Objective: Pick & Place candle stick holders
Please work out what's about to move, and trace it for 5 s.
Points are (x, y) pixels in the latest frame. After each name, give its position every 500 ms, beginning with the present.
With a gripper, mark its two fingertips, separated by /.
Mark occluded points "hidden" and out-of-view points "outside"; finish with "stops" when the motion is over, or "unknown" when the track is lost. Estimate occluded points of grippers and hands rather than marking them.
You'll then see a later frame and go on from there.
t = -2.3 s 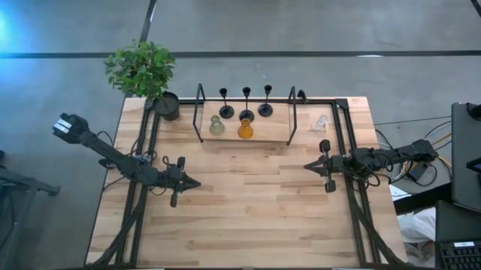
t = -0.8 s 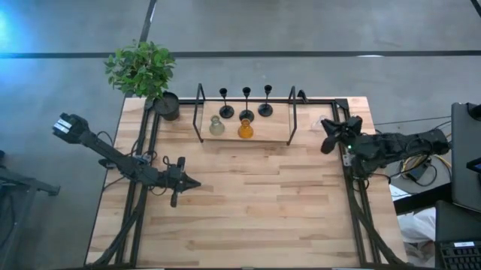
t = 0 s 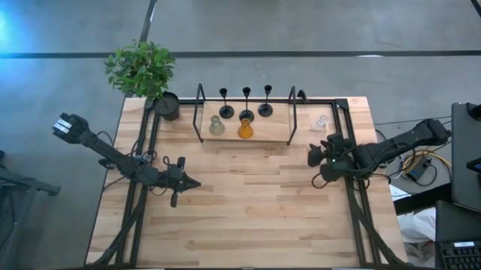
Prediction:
robot's right gripper: (310, 144)/(319, 141) (308, 142)/(319, 140) (312, 135)/(323, 135) (314, 129)/(329, 129) (311, 126)/(326, 127) (312, 121)/(326, 122) (312, 118)/(326, 120) (314, 119)/(326, 119) (317, 119)/(322, 119) (314, 120)/(319, 120) (314, 130)/(319, 129)

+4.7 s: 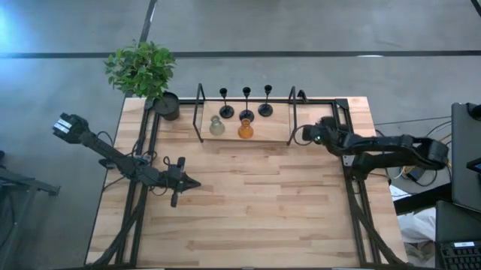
clear glass candle holder: hidden hidden (305, 155) (298, 163) (287, 171) (271, 167) (249, 160) (253, 151) (256, 142) hidden hidden
robot's right gripper: (316, 123)/(321, 123) (312, 136)/(317, 135) (299, 155)/(302, 152) (293, 161)/(295, 158) (281, 174)/(284, 170) (264, 167)/(268, 164) (240, 157)/(245, 156) (249, 145)/(255, 144) (254, 133)/(260, 133) (264, 132)/(270, 132) (267, 129)/(273, 129)

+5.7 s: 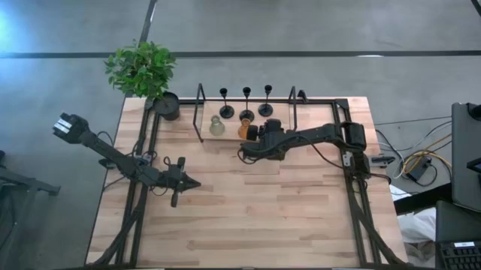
robot's right gripper: (268, 123)/(273, 123) (269, 121)/(274, 122) (269, 122)/(274, 123) (269, 124)/(275, 124) (269, 122)/(275, 123) (269, 123)/(274, 123) (268, 123)/(274, 124) (266, 123)/(276, 123) (263, 122)/(278, 124) (262, 124)/(276, 125) (260, 129)/(273, 129)

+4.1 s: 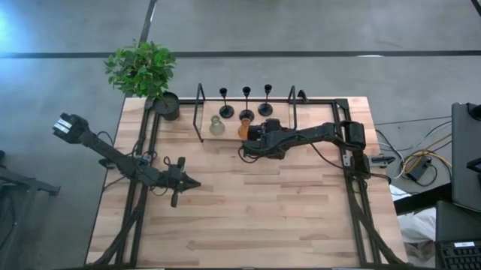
robot's right gripper: (263, 123)/(277, 124) (261, 125)/(275, 126) (261, 131)/(275, 131) (270, 144)/(282, 141) (296, 155)/(301, 148) (303, 167)/(303, 167) (295, 159)/(295, 159) (299, 158)/(299, 158) (304, 160)/(304, 160) stops

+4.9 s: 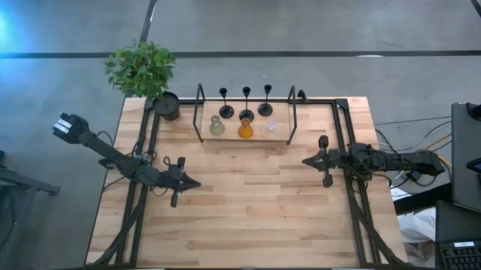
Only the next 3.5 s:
robot's left gripper: (201, 184)/(201, 185) (194, 178)/(194, 179) (188, 168)/(188, 168) (189, 164)/(189, 165) stops

